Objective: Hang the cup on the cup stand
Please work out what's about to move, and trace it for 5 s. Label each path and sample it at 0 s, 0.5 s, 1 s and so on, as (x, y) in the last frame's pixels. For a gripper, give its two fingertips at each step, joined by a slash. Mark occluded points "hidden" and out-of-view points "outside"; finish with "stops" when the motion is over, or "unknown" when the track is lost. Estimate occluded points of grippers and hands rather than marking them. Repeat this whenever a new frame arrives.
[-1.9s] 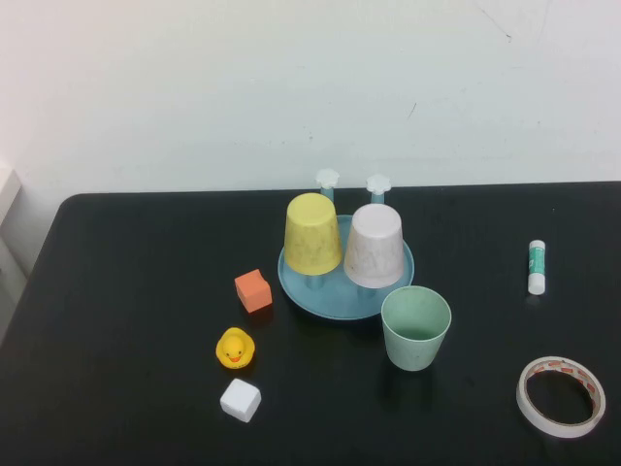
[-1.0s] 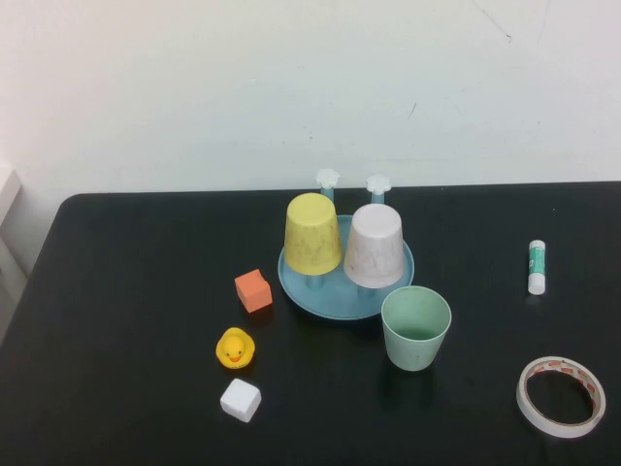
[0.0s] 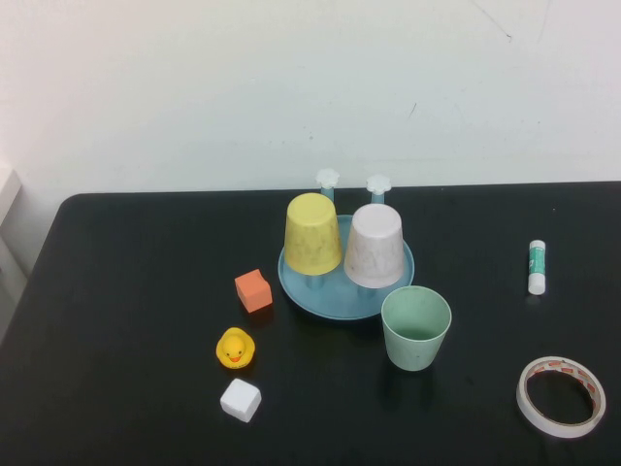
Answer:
green plastic cup: (415, 327) (415, 327) (415, 327) (415, 327) (415, 327) (415, 327) (415, 327) (415, 327) (416, 331) (369, 262) (188, 245)
robot's left gripper: outside outside outside outside outside outside outside outside outside (5, 324)/outside (11, 310)/outside
robot's right gripper: outside outside outside outside outside outside (565, 313)/(569, 310) (428, 294)/(452, 276) (420, 316)/(435, 306) (397, 252)/(398, 251) (196, 215)/(198, 211)

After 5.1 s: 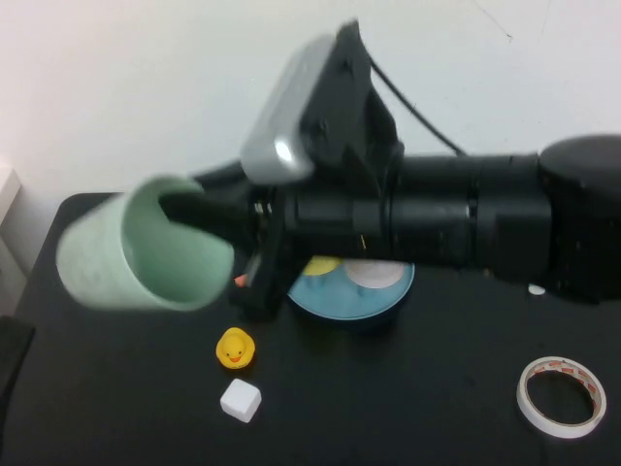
green plastic cup: (146, 246) (61, 251) (33, 259) (19, 267) (5, 275) (150, 136) (321, 107) (340, 119) (330, 144) (329, 173) (333, 195)
robot's left gripper: (10, 310)/outside (6, 308)/outside outside outside outside (151, 65)/(204, 103) (333, 64)/(353, 86) (357, 80)/(380, 109) (348, 107)/(371, 134) (341, 127)/(365, 158) (332, 108)/(362, 133)
robot's right gripper: (170, 203)/(172, 199) (83, 208)/(85, 204) (8, 249)/(10, 246) outside/(9, 267) (194, 408)/(200, 350) (448, 413)/(448, 412) outside (596, 461)/(596, 461) outside outside outside

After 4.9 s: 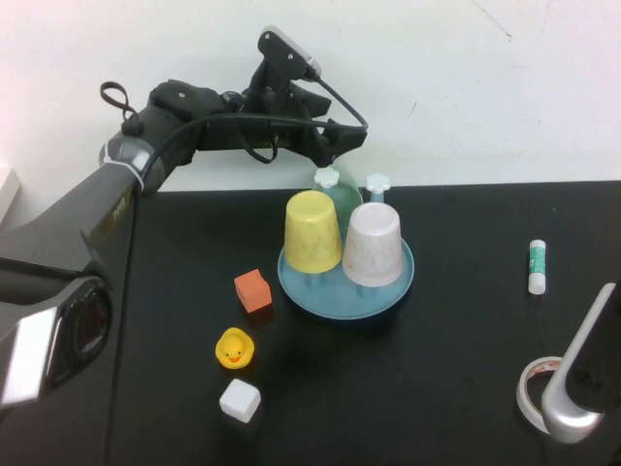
green plastic cup: (336, 196) (323, 190) (305, 192) stops
robot's left gripper: (330, 106)/(361, 132) (323, 127)/(332, 137) outside outside outside (32, 402)/(33, 402) outside outside outside outside outside

